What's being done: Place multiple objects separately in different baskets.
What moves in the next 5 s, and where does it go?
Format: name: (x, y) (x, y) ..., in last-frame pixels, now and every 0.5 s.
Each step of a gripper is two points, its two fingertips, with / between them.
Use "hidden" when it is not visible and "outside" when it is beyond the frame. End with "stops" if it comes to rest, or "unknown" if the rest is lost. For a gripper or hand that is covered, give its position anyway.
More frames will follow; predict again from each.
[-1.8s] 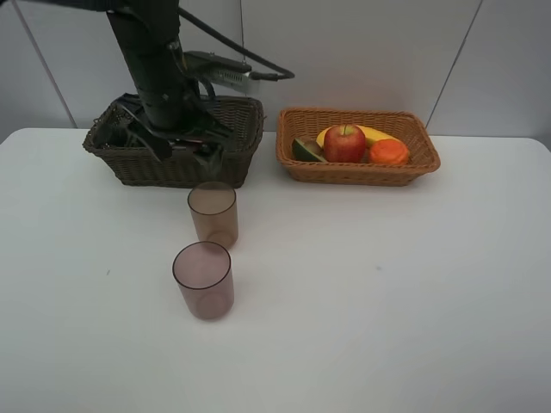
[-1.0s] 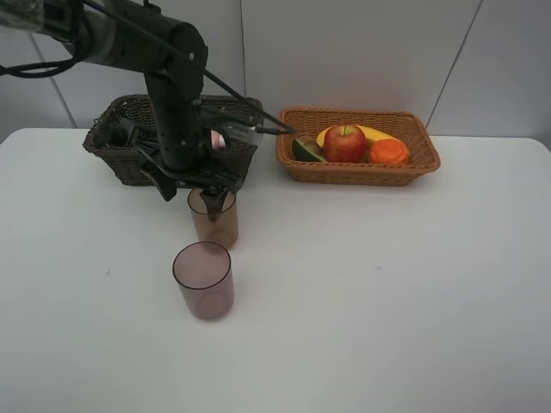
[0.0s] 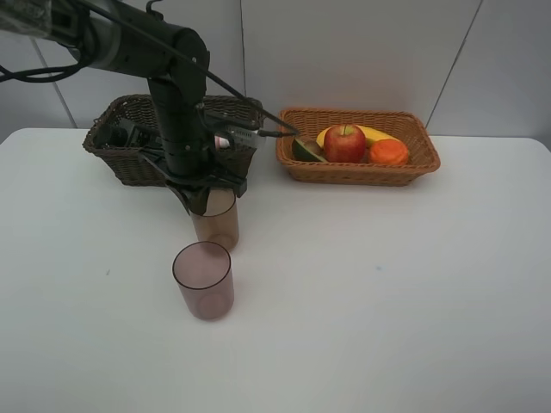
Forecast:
brown translucent cup: (215, 218) (218, 218) (217, 207) (224, 172) (217, 131) (197, 97) (183, 102) (187, 110) (188, 112) (181, 134) (181, 134)
black gripper: (193, 215)/(201, 215) (195, 215)/(203, 214) (193, 203)/(201, 202) (201, 167)/(208, 166) (193, 128)/(200, 126) (172, 96)/(178, 92) (159, 98)/(164, 96) (165, 103)/(171, 102) (167, 104)/(173, 103) (153, 97)/(189, 116) (153, 98)/(189, 117)

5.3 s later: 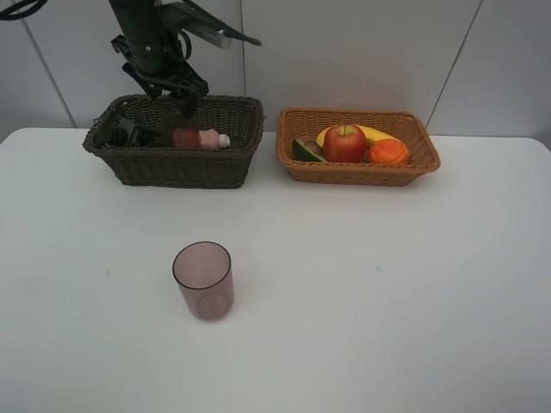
black gripper: (153, 99)/(189, 118) (160, 89)/(197, 110) (194, 91)/(232, 115) (197, 114)/(235, 142) (188, 142)/(226, 174) (165, 197)/(201, 232) (165, 222)/(198, 255) (166, 253)/(195, 281) (171, 265)/(192, 284) (177, 273)/(189, 281) (181, 277)/(187, 279)

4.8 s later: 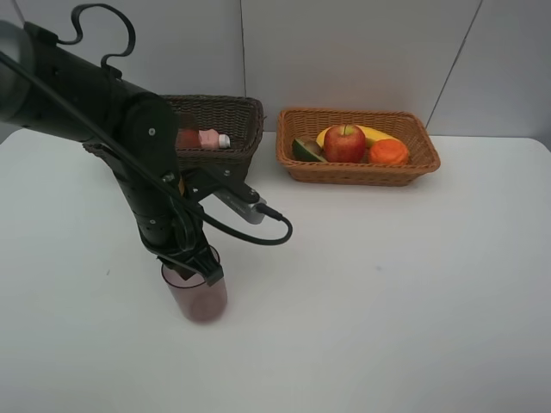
purple translucent cup: (195, 284) (197, 283) (197, 283) (203, 263) (209, 223) (201, 147) (198, 89) (210, 85) (218, 105) (223, 126) (225, 131)
black gripper: (181, 277)/(187, 280) (182, 276)/(188, 279) (182, 276)/(188, 279) (186, 256)/(192, 258) (190, 213)/(196, 214) (179, 134)/(186, 134) (180, 84)/(186, 85) (195, 86)/(201, 87) (207, 106)/(212, 107) (216, 127)/(221, 127) (215, 127)/(227, 133)

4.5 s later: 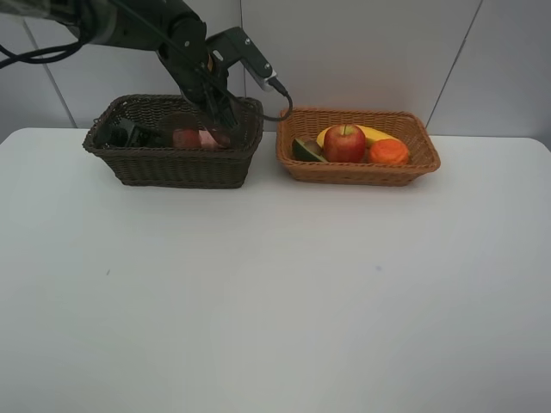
purple translucent cup: (223, 127) (225, 132) (227, 136) stops
black gripper: (216, 127)/(221, 128) (215, 127)/(227, 133) (213, 127)/(234, 138) (211, 126)/(238, 141) (209, 120)/(235, 134) (202, 111)/(229, 124) (159, 97)/(197, 120) (115, 79)/(167, 107) (34, 122)/(102, 151) outside outside

